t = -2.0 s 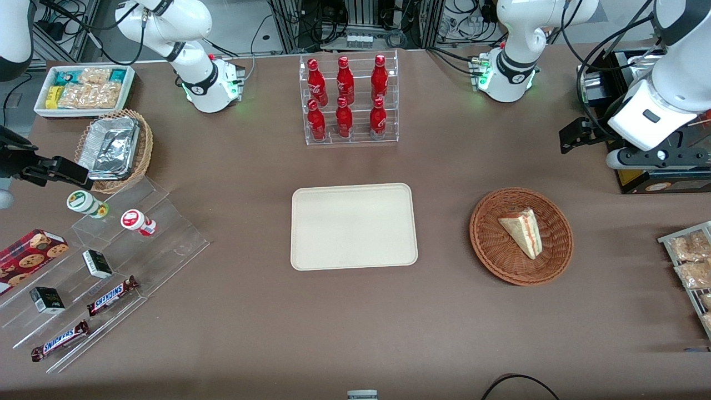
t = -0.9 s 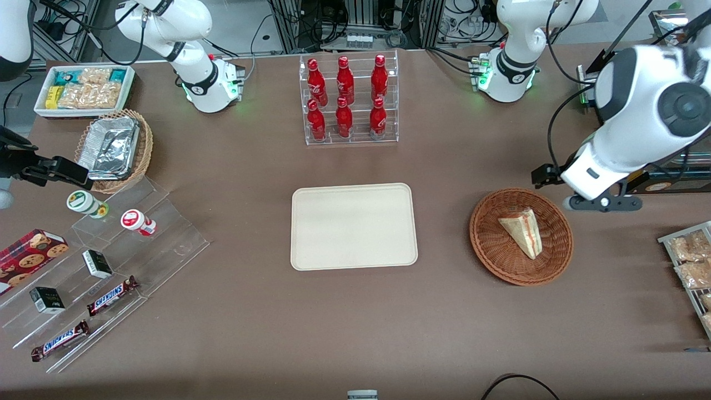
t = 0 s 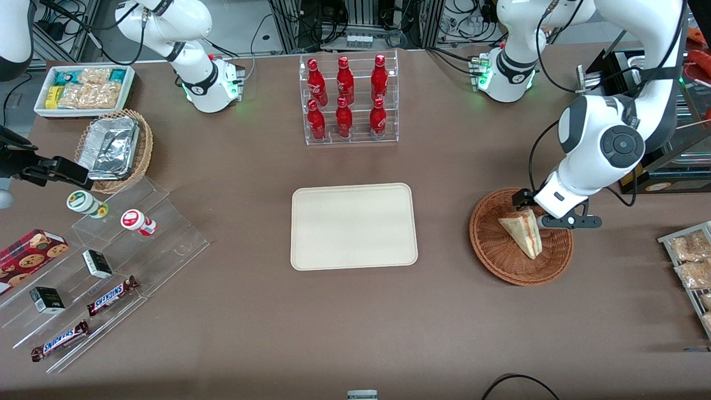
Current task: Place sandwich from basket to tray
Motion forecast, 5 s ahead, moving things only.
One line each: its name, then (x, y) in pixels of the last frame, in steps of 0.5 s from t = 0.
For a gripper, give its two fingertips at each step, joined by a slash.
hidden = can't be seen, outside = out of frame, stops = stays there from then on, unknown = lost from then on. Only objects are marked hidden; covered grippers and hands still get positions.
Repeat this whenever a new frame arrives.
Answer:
triangular sandwich: (523, 232) (523, 232) (523, 232) (523, 232) (523, 232) (523, 233) (525, 236) (491, 235) (444, 238) (397, 241) (368, 235)
gripper: (519, 207)/(553, 208) (519, 216)/(550, 209) (518, 225)/(543, 211) (517, 224)/(540, 209) (512, 225)/(534, 210) (515, 226)/(527, 217) (521, 224)/(527, 220) (488, 219)/(494, 217) (438, 219)/(444, 218) (393, 222)/(398, 221) (361, 215)/(366, 215)

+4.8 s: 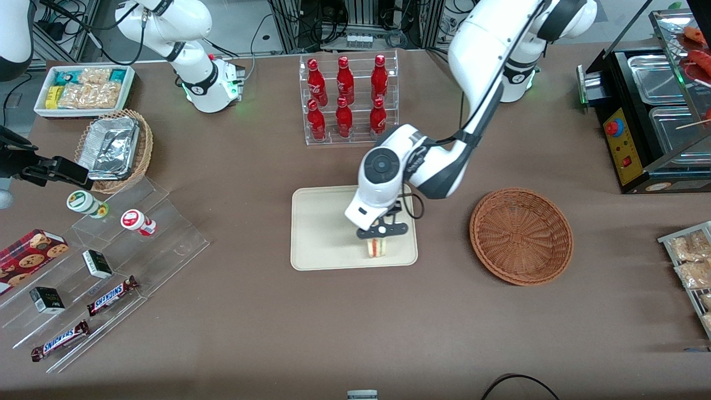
triangular sandwich: (375, 239) (357, 229) (353, 226) stops
gripper: (372, 219)/(377, 218) (353, 210)/(358, 209) (350, 210)/(355, 209) (346, 212)/(358, 209) (335, 212)/(364, 205) (335, 202)/(368, 194) (346, 197)/(380, 189) (389, 207)/(426, 199) (445, 205)/(484, 202) (508, 189)/(549, 189) (555, 162)/(598, 161)

